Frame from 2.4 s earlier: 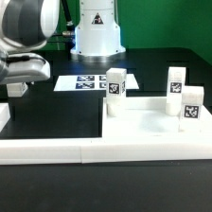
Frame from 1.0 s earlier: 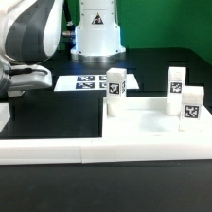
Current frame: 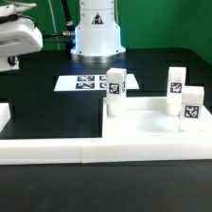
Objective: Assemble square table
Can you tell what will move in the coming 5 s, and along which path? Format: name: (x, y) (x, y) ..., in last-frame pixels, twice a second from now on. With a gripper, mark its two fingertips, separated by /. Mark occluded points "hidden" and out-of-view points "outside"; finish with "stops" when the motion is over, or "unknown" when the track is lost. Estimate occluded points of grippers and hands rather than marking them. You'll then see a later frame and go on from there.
white table leg with tags: (8, 62) (29, 45) (40, 56) (77, 67) (98, 78) (114, 90) (122, 100) (119, 102) (122, 105) (123, 105) (125, 106)
gripper: outside/(11, 63) (26, 43)/(41, 42) (30, 49)/(46, 49) (72, 55)/(90, 55) (81, 61)/(99, 61) (115, 84)/(134, 85) (113, 86)/(133, 87) (110, 90)/(129, 90) (114, 93)/(133, 94) (107, 92)/(140, 94) (102, 92)/(144, 94)

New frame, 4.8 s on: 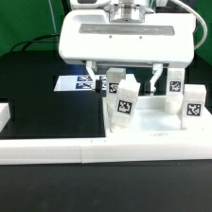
white table leg with tags: (125, 106) (125, 106) (124, 106) (122, 106) (112, 106) (114, 106) (117, 108) stops
white square tabletop with attached legs: (157, 117) (157, 117) (157, 117) (157, 117) (151, 118) (154, 117) (157, 118) stops
gripper: (102, 92)/(144, 94) (102, 92)/(144, 94) (103, 91)/(148, 92) (92, 94)/(134, 95) (102, 95)/(123, 97) (108, 95)/(122, 100) (114, 97)/(119, 102) (114, 95)/(122, 104) (107, 96)/(133, 105) (99, 100)/(137, 101) (107, 101)/(133, 101)

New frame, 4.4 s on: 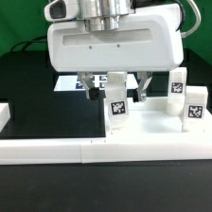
white table leg with tags: (117, 108) (117, 108) (117, 108) (119, 108) (121, 109) (122, 109) (122, 109) (118, 109) (118, 109) (119, 109) (121, 109)
gripper: (97, 99)/(134, 101) (103, 101)/(138, 101) (111, 101)/(127, 102) (122, 100)/(125, 105) (132, 101)/(126, 108) (122, 101)/(135, 109) (105, 106)/(142, 108) (112, 108)/(130, 110) (115, 108)/(118, 113) (116, 105)/(123, 110) (101, 105)/(136, 108)

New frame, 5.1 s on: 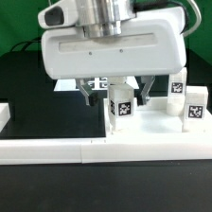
white table leg with tags: (122, 109) (119, 109) (117, 109) (119, 110) (122, 110) stops
gripper: (99, 106)/(137, 106) (92, 106)/(135, 98) (104, 103)/(124, 101) (109, 102)/(122, 106) (113, 100)/(113, 108) (113, 99)/(134, 111) (102, 103)/(143, 107) (108, 106)/(134, 106) (110, 105)/(126, 108) (115, 102)/(117, 109) (114, 103)/(118, 112)

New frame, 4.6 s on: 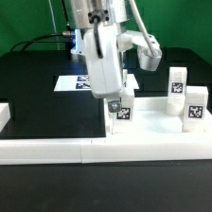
gripper: (116, 102)/(116, 109) (111, 105)/(123, 114) (103, 108)/(130, 114) (107, 109)/(147, 109) (114, 109)/(130, 111) (121, 108)/(123, 115) (127, 108)/(121, 116) (129, 108)/(119, 116) (133, 101)/(134, 116) (120, 103)/(139, 115) (113, 104)/(139, 111)

